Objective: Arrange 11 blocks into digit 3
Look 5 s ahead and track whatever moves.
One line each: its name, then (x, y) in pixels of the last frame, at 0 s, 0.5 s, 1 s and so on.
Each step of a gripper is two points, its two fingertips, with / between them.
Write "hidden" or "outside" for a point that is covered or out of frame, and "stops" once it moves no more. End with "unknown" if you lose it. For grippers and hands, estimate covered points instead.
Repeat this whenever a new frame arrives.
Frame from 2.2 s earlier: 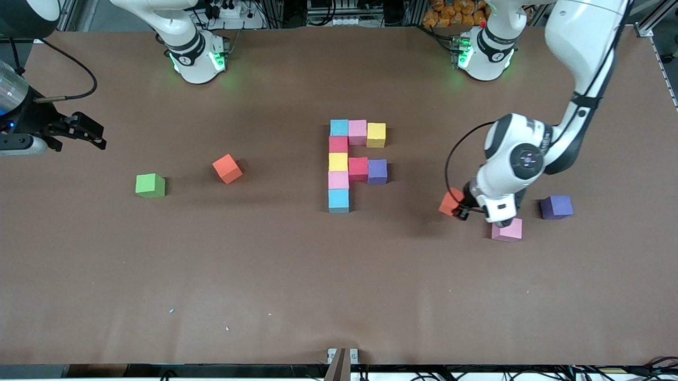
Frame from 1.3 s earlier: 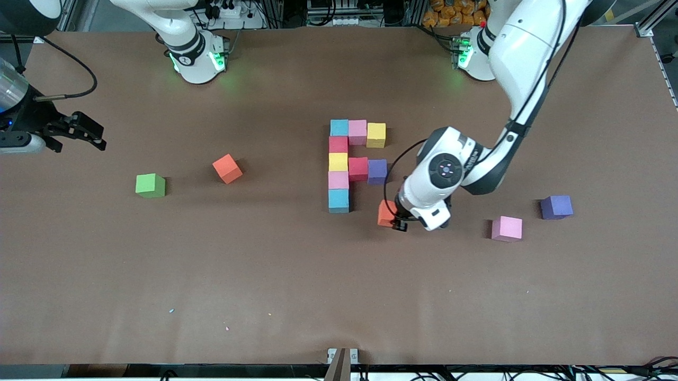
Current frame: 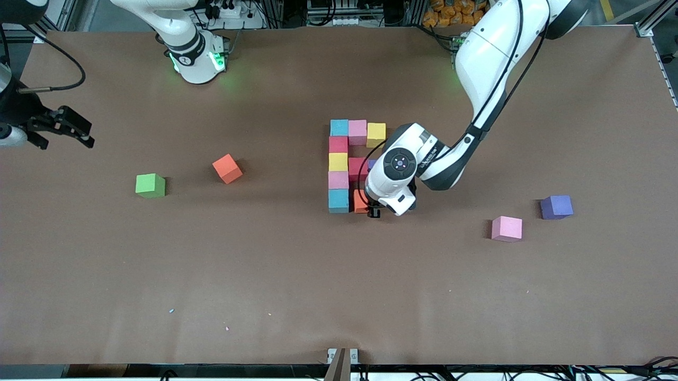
robot's left gripper: (369, 209)/(369, 194) (367, 208)/(367, 192) (364, 207)/(364, 192) (364, 212)/(365, 188) (363, 215)/(363, 187) (366, 209)/(368, 180) (408, 216)/(418, 186) (493, 226)/(514, 201) (523, 226)/(550, 208) (516, 230)/(544, 214) (508, 231)/(536, 218)
robot's right gripper: (48, 146)/(91, 145) (44, 139)/(86, 137) (35, 141)/(78, 140) (27, 141)/(70, 141) (19, 141)/(64, 141) (12, 141)/(56, 142) (10, 141)/(54, 142) stops

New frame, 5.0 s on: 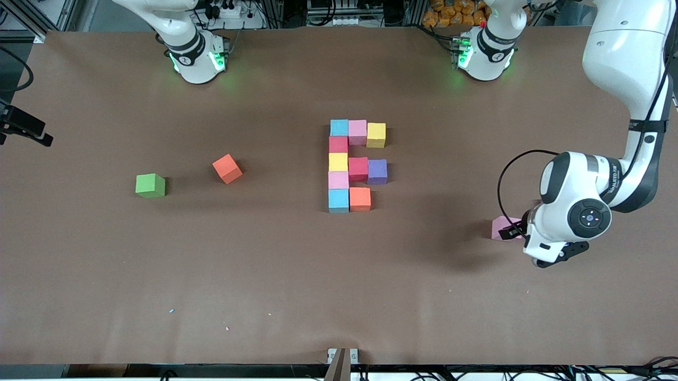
pink cube: (506, 229) (506, 229) (506, 229) (506, 229) (504, 229) (497, 229) (462, 224) (435, 218) (413, 215) (401, 214) (389, 204)
robot's left gripper: (508, 231)/(536, 218) (507, 229)/(538, 224) (500, 228)/(530, 228) (497, 228)/(527, 229) (496, 230)/(522, 231) (493, 233)/(511, 231) (457, 233)/(470, 221) (441, 229)/(449, 213) (415, 224)/(418, 206) (403, 222)/(403, 205) (392, 213)/(390, 196)

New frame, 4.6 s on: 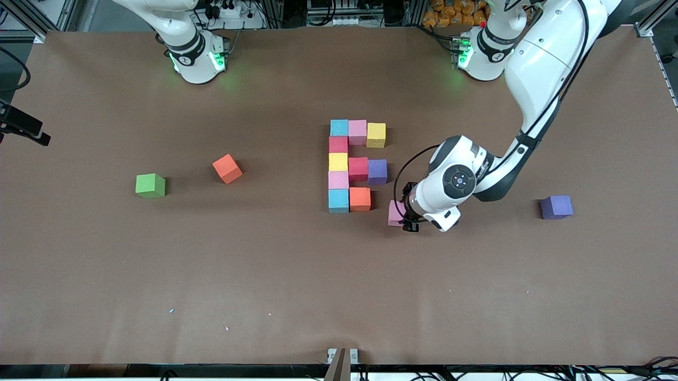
pink cube: (399, 214) (388, 203) (384, 201) stops
robot's left gripper: (403, 222)/(402, 205) (391, 211)/(389, 194) (388, 209)/(386, 192) (386, 209)/(384, 192) (383, 208)/(381, 191) (383, 209)/(381, 192) (384, 215)/(381, 188) (380, 217)/(378, 189) (389, 218)/(395, 190) (408, 225)/(424, 199) (464, 213)/(489, 191)

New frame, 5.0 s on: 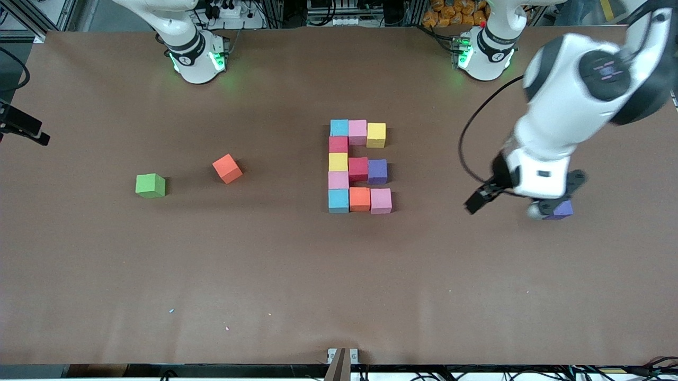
robot's left gripper: (471, 211)/(497, 189) (534, 186)/(566, 171) (560, 167)/(596, 154) (564, 161)/(601, 149) (571, 142)/(612, 135) (588, 140)/(631, 135) (583, 139)/(625, 135) (574, 138)/(617, 135) stops

